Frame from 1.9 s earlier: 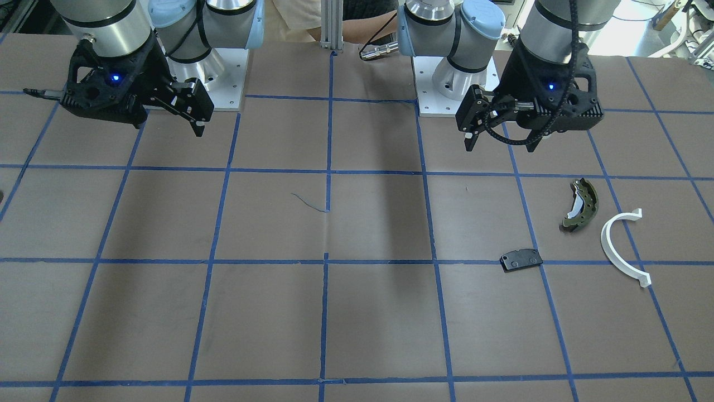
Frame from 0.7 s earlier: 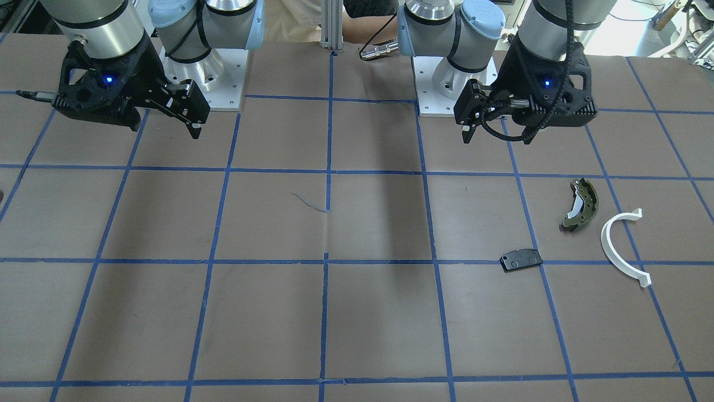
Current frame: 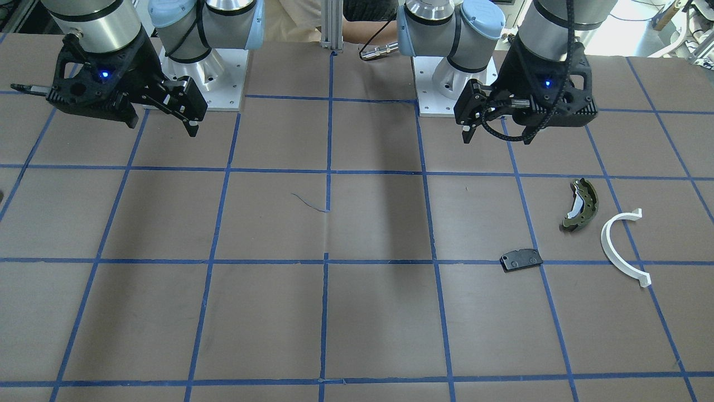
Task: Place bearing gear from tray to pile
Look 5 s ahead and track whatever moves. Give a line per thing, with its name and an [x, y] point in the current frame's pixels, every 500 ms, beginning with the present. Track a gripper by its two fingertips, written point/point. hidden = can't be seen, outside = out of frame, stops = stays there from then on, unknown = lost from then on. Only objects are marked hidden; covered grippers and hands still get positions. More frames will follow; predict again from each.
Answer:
robot's right gripper: [193, 132]/[138, 124] [171, 138]/[116, 129] [86, 143]/[28, 141] [1, 159]/outside outside outside outside outside outside outside outside

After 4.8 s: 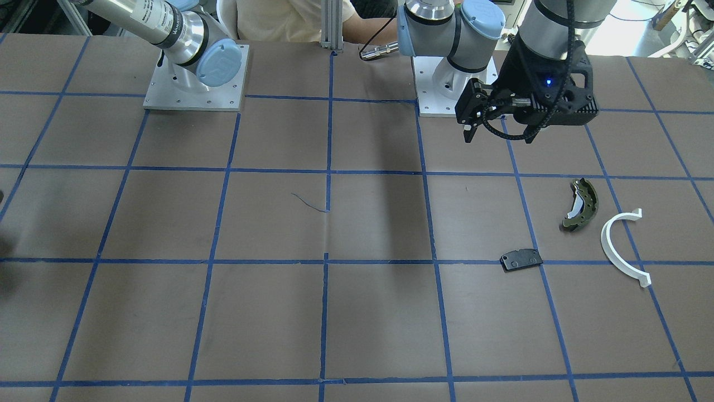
robot's right gripper: outside outside outside outside outside outside [70, 249]/[57, 252] [204, 252]/[192, 254] [307, 247]/[296, 249] [348, 237]/[339, 238] [359, 229]/[342, 231]

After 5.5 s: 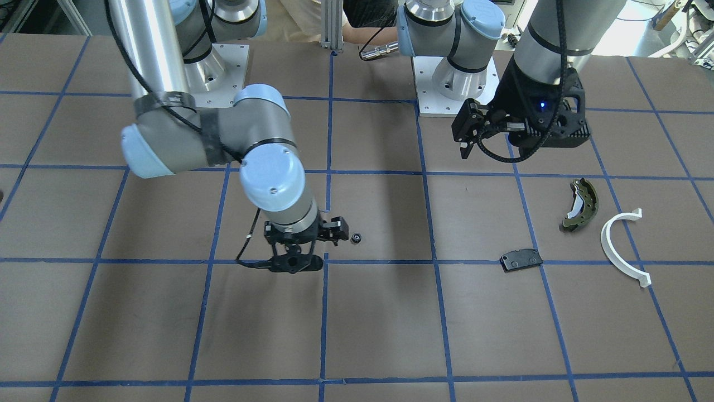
robot's left gripper: [518, 156]/[465, 156] [477, 209]/[429, 210] [403, 236]/[361, 238] [376, 239]/[337, 240] [372, 240]/[335, 241] [370, 245]/[338, 245] [372, 242]/[341, 243] [362, 244]/[351, 244] [376, 241]/[366, 241] [456, 239]/[446, 240] [531, 225]/[522, 224]
robot's right gripper: [336, 240]/[295, 242] [220, 259]/[172, 259] [84, 238]/[31, 245] outside outside outside outside outside outside outside outside

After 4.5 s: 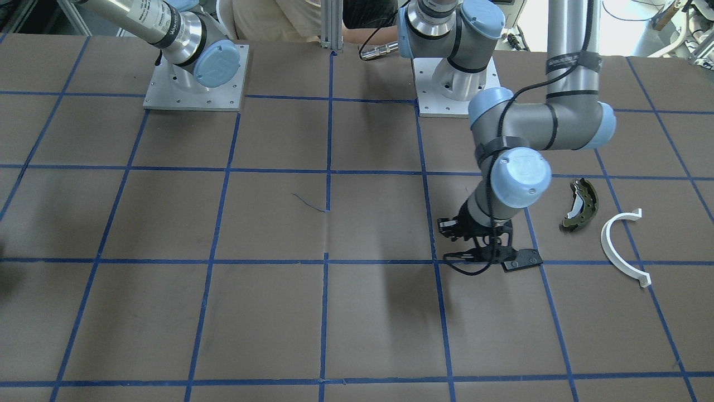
robot's left gripper: [461, 238]/[451, 238] [534, 225]/[525, 224] [549, 229]/[539, 228] [552, 229]/[537, 228] [566, 229]/[529, 224] [565, 216]/[525, 212] [552, 171]/[503, 171] [499, 141]/[446, 139] [494, 142]/[441, 138] [480, 178]/[431, 175] [423, 229]/[381, 229]
robot's right gripper: outside outside [22, 251]/[9, 253] [122, 266]/[110, 267] [238, 254]/[226, 254] [336, 234]/[326, 233] [369, 225]/[359, 224] [378, 226]/[359, 226] [354, 240]/[313, 239] [257, 240]/[212, 237] [189, 194]/[137, 188]

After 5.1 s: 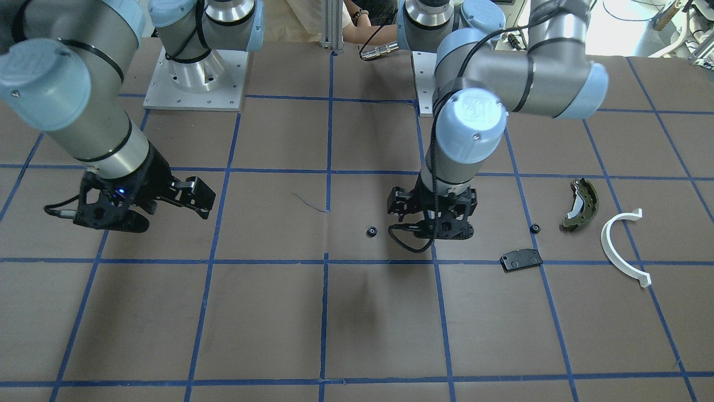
small black bearing gear: [371, 231] hidden hidden hidden hidden hidden hidden hidden hidden hidden [542, 226]
robot's left gripper: [414, 231]/[373, 231] [387, 228]/[349, 227] [384, 228]/[347, 227] [390, 233]/[353, 232] [380, 235]/[365, 235] [395, 243]/[385, 244] [481, 246]/[470, 246] [542, 227]/[533, 226] [556, 227]/[546, 226] [555, 227]/[544, 226] [569, 227]/[536, 223]
robot's right gripper: [184, 186]/[132, 180] [177, 167]/[122, 160] [194, 161]/[139, 155] [201, 158]/[147, 152] [200, 145]/[144, 139] [200, 141]/[145, 135] stops

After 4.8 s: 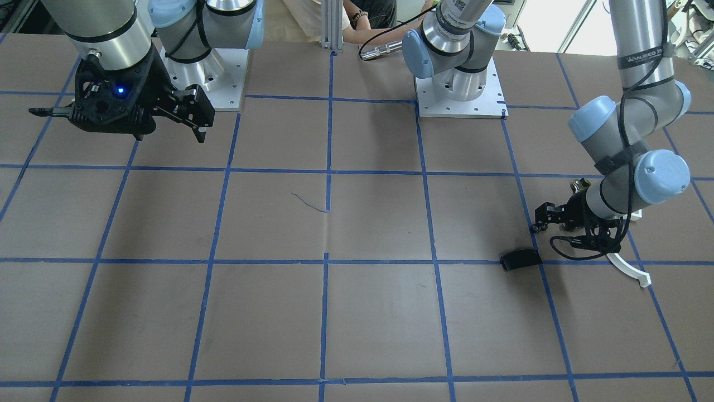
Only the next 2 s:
robot's left gripper: [562, 227]/[539, 224] [571, 226]/[533, 221] [543, 195]/[495, 193] [499, 157]/[443, 156] [507, 130]/[451, 130]

